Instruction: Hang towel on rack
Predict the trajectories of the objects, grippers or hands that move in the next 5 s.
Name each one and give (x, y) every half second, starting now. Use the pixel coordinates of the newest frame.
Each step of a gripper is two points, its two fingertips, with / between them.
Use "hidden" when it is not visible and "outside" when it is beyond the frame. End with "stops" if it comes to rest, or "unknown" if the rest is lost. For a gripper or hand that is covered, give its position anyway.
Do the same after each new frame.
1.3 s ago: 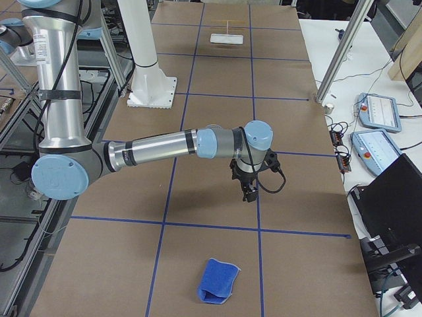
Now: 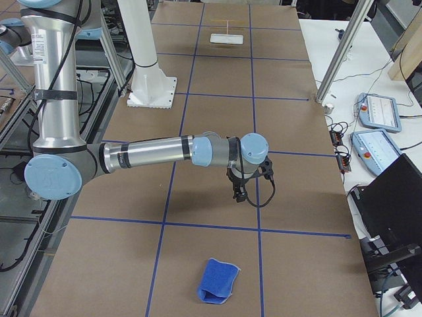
blue towel: (218, 281) (218, 281) (218, 281) (218, 281) (218, 281) (218, 282) (217, 283) (217, 284) (230, 282) (249, 279) (256, 232)
robot's right gripper: (229, 176)/(236, 197) (229, 177)/(235, 199) (226, 176)/(231, 197) (222, 188)/(226, 210) (231, 222)/(234, 246) (227, 246)/(229, 270) (212, 271)/(214, 295) (211, 279)/(212, 295) (217, 286)/(217, 286) (249, 266)/(249, 266) (275, 235)/(275, 235)

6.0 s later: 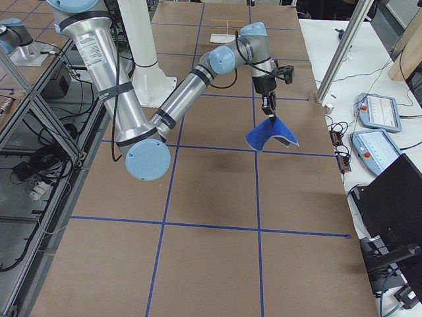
blue towel: (270, 134) (261, 104) (254, 79) (251, 70) (250, 62) (248, 56) (246, 49) (245, 45) (244, 42) (241, 38) (240, 37)
robot's left gripper: (247, 5)/(251, 6) (251, 11)/(255, 10) (252, 19)/(258, 18) (251, 29)/(260, 26) (249, 43)/(253, 36) (247, 47)/(255, 38) (243, 49)/(256, 41) (237, 47)/(252, 41) (233, 47)/(248, 42) stops
robot's right gripper: (273, 121)/(273, 121) (259, 87)/(259, 87) (254, 68)/(254, 68) (251, 54)/(251, 54) (250, 48)/(251, 48) (247, 41)/(248, 41) (244, 35)/(244, 35) (243, 33)/(243, 33) (241, 30)/(241, 30) (239, 26)/(239, 26) (239, 25)/(239, 25)

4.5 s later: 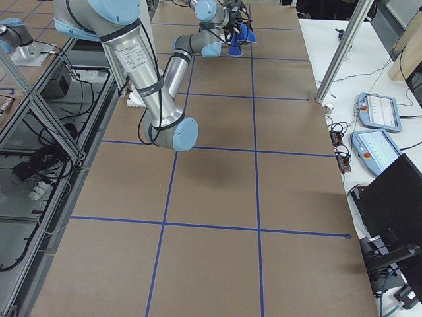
blue towel: (241, 38) (240, 37) (239, 36) (238, 34) (237, 33) (238, 39) (239, 44) (242, 38) (242, 26) (237, 20) (241, 13)
robot's left gripper: (232, 47)/(247, 42) (231, 46)/(246, 40) (228, 44)/(244, 39) (227, 43)/(242, 38) (230, 43)/(239, 40) (233, 41)/(233, 41) (236, 42)/(236, 42) (241, 27)/(242, 27) (240, 17)/(240, 17) (241, 9)/(241, 9) (246, 1)/(246, 1)
robot's right gripper: (239, 26)/(239, 26) (239, 25)/(239, 25) (238, 22)/(238, 22) (236, 20)/(236, 20) (235, 19)/(235, 19) (235, 19)/(235, 19) (234, 20)/(241, 28) (235, 21)/(246, 36) (240, 29)/(249, 44) (242, 33)/(251, 48) (253, 51)/(261, 67)

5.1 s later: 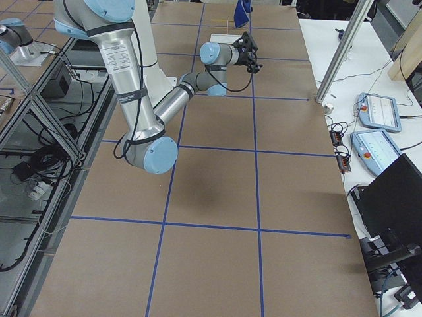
blue towel: (242, 12) (245, 8) (249, 4) (252, 2) (254, 3) (252, 9) (250, 15) (239, 17) (227, 19) (226, 19) (224, 20)
robot's left gripper: (246, 0)/(246, 0) outside outside outside outside outside (255, 4)/(254, 4) (235, 7)/(235, 7) (231, 8)/(231, 8) (232, 8)/(231, 9) (233, 3)/(231, 7)
robot's right gripper: (254, 56)/(262, 71) (263, 81)/(269, 97) (265, 85)/(270, 101) stops

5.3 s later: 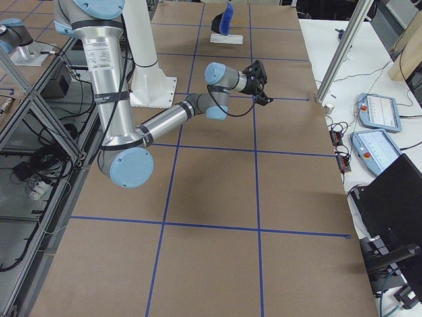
robot's right gripper: (266, 84)/(271, 100) (267, 83)/(272, 100) (276, 97)/(281, 115) (294, 137)/(301, 155) (284, 189)/(295, 209) (259, 206)/(269, 228) (259, 204)/(269, 226) (262, 194)/(273, 216) (242, 196)/(253, 218) (226, 200)/(236, 223) (226, 197)/(236, 219)

